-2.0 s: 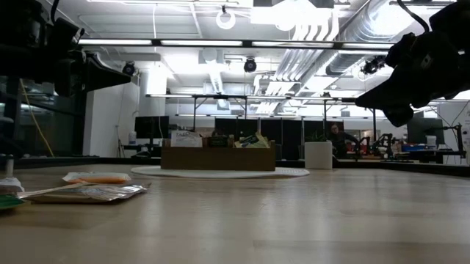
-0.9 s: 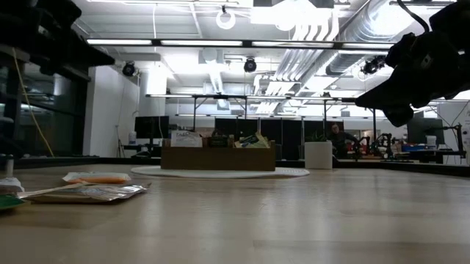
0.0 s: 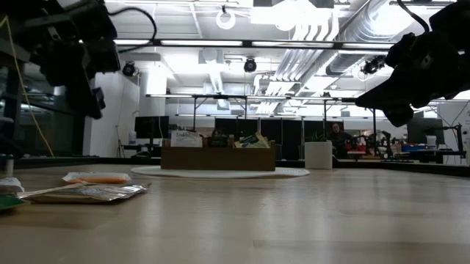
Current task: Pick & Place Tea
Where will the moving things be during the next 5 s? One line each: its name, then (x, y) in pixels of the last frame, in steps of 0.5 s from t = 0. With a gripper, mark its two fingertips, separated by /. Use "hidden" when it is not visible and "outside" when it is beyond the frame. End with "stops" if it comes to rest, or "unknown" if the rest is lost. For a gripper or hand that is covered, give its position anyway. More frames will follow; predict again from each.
white and orange tea packet: (96, 178) (96, 178) (96, 178) (96, 178) (96, 178) (97, 178) (98, 178) (102, 178) (113, 173) (127, 164) (141, 156)
robot's left gripper: (101, 106)/(91, 85) (99, 128)/(93, 103) (83, 158)/(85, 134) (80, 168)/(82, 145) (77, 169)/(79, 147) (75, 168)/(78, 145) (80, 167)/(82, 144) (85, 171)/(88, 146) (88, 167)/(89, 159) (87, 161)/(87, 161) (110, 137)/(110, 137)

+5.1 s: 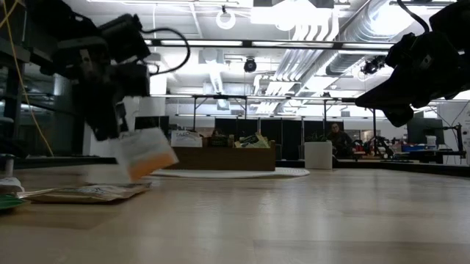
white and orange tea packet: (144, 154) (161, 123) (174, 115) (183, 128) (182, 139) (183, 146) stops
robot's left gripper: (116, 129)/(116, 129) (144, 94)/(144, 94) (159, 94)/(159, 94) (174, 106)/(174, 106) (172, 118)/(172, 118) (174, 126)/(174, 126) (177, 125)/(177, 125) (172, 125)/(172, 126) (178, 115)/(171, 118) (165, 86)/(153, 84) (147, 93)/(122, 79)

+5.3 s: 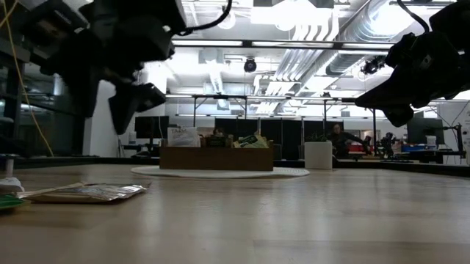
brown foil tea packet: (84, 193) (84, 193) (84, 193) (84, 193) (84, 193) (84, 194) (88, 191) (113, 186) (109, 186) (154, 155) (198, 125)
robot's left gripper: (125, 118)/(96, 102) (123, 145)/(93, 131) (119, 148)/(95, 139) (104, 163)/(79, 154) (114, 173)/(92, 167) (120, 179)/(99, 177) (121, 193)/(101, 198) (116, 195)/(111, 196) (116, 188)/(116, 188) (157, 129)/(157, 129) (200, 92)/(200, 92)

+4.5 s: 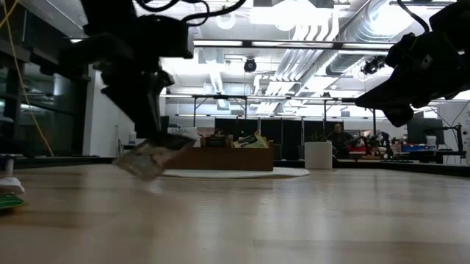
brown foil tea packet: (154, 155) (198, 125) (217, 116) (219, 122) (219, 128) (219, 133) (219, 136) (222, 139) (222, 145) (219, 147) (217, 148)
robot's left gripper: (157, 129)/(157, 129) (200, 92)/(200, 92) (214, 90)/(214, 90) (216, 99)/(216, 99) (218, 115)/(218, 115) (213, 114)/(213, 114) (212, 114)/(212, 114) (219, 114)/(219, 114) (219, 124)/(219, 124) (213, 127)/(213, 127) (212, 128)/(213, 129)

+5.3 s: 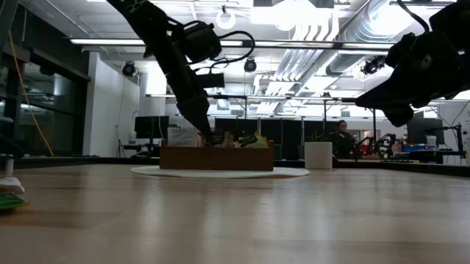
robot's left gripper: (211, 126)/(212, 129) (205, 100)/(203, 101) (152, 98)/(138, 89) (38, 102)/outside outside outside outside outside outside outside outside

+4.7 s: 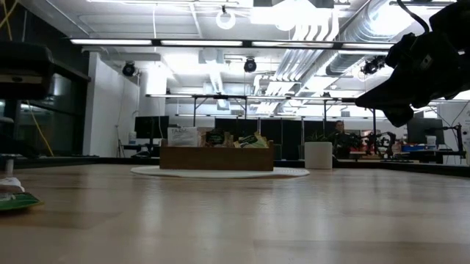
green and yellow tea packet: (10, 202) (8, 199) (10, 191) (16, 188) (30, 174) (68, 116) (165, 59) (232, 59) (265, 68) (277, 65) (289, 61)
robot's left gripper: outside outside outside outside outside (25, 26)/(25, 26) outside outside (255, 20)/(255, 20) (274, 23)/(274, 23) (286, 16)/(286, 16)
robot's right gripper: (356, 103)/(356, 103) (356, 103)/(356, 103) (356, 103)/(356, 103) (356, 103)/(356, 103) (356, 103)/(356, 103) (356, 103)/(356, 103) (356, 103)/(356, 103) (356, 103)/(356, 103) (356, 103)/(355, 104) (354, 97)/(354, 98) (352, 49)/(352, 50)

